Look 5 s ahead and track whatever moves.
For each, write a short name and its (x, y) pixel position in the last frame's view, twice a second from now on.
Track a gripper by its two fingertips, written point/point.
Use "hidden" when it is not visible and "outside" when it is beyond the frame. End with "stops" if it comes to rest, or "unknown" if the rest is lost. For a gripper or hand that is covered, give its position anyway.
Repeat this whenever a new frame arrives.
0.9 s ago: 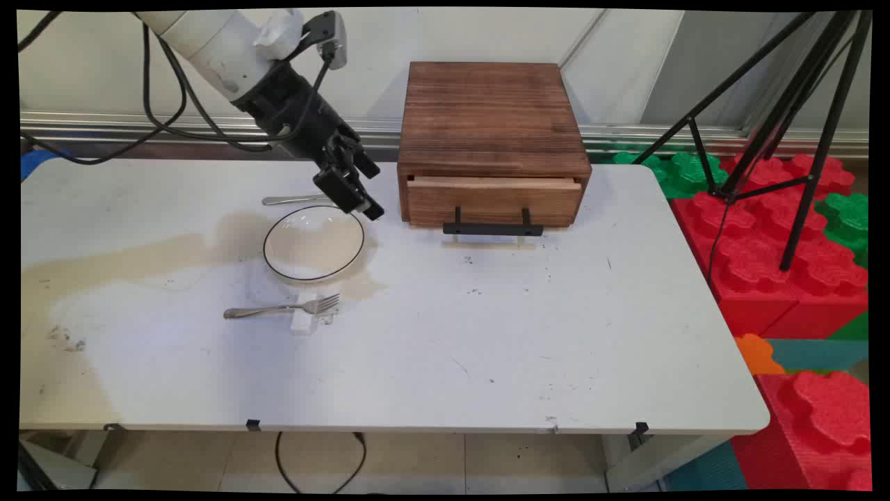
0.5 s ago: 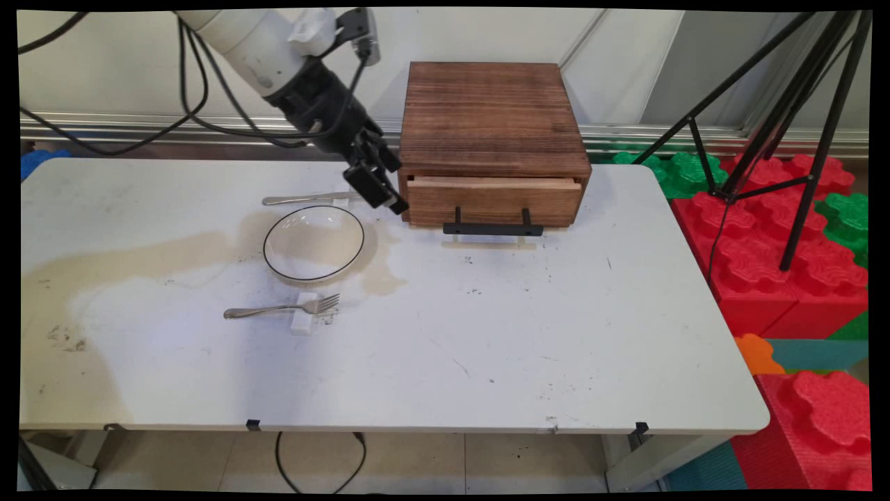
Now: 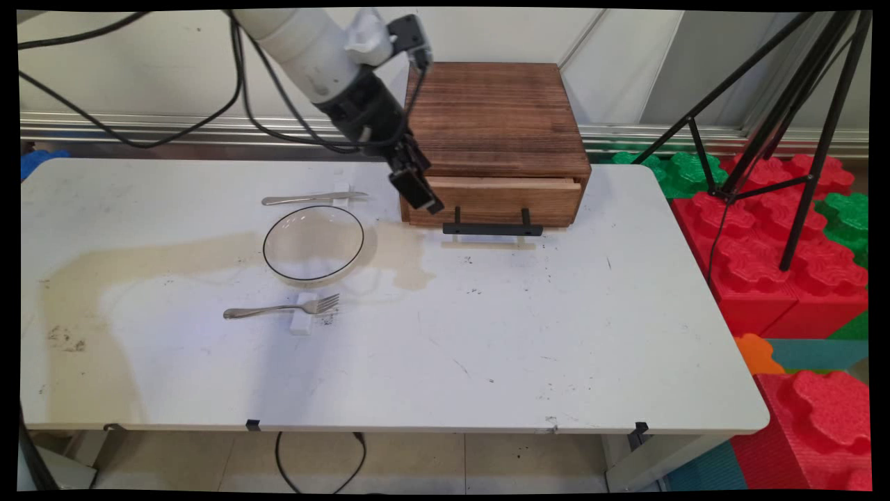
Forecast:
wooden drawer with black handle: (491, 156) (491, 156) (491, 156) (491, 156) (491, 156) (491, 156) (491, 160) (492, 168) (494, 180) (494, 192) (495, 207)
black two-finger gripper: (437, 209)/(424, 166) (463, 217)/(449, 173) (484, 230)/(470, 184) (497, 246)/(483, 199) (506, 260)/(492, 212) (509, 269)/(496, 221) (510, 277)/(498, 228) (506, 290)/(494, 240) (501, 308)/(489, 255) (496, 329)/(485, 274) (491, 354)/(481, 296)

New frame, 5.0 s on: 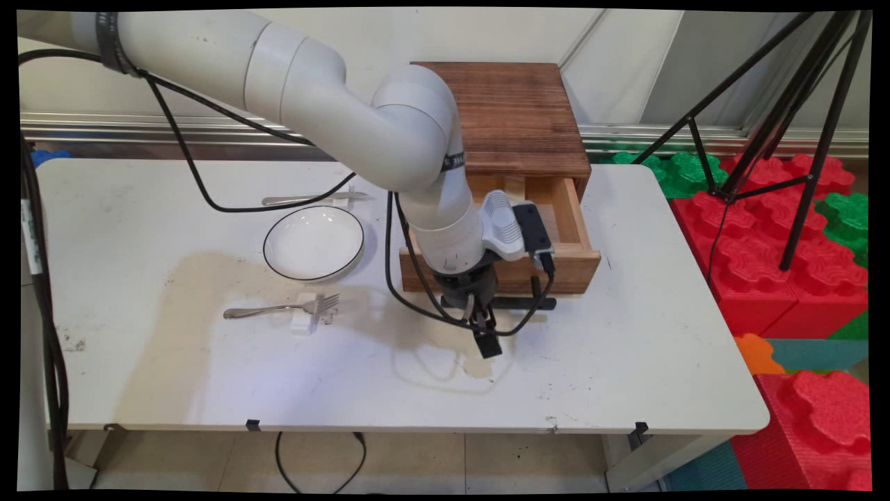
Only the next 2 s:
wooden drawer with black handle: (495, 207) (496, 221) (498, 234) (499, 244) (501, 255)
black two-finger gripper: (491, 354)/(481, 296) (489, 376)/(480, 317) (488, 399)/(478, 337) (485, 419)/(477, 355) (484, 438)/(476, 370)

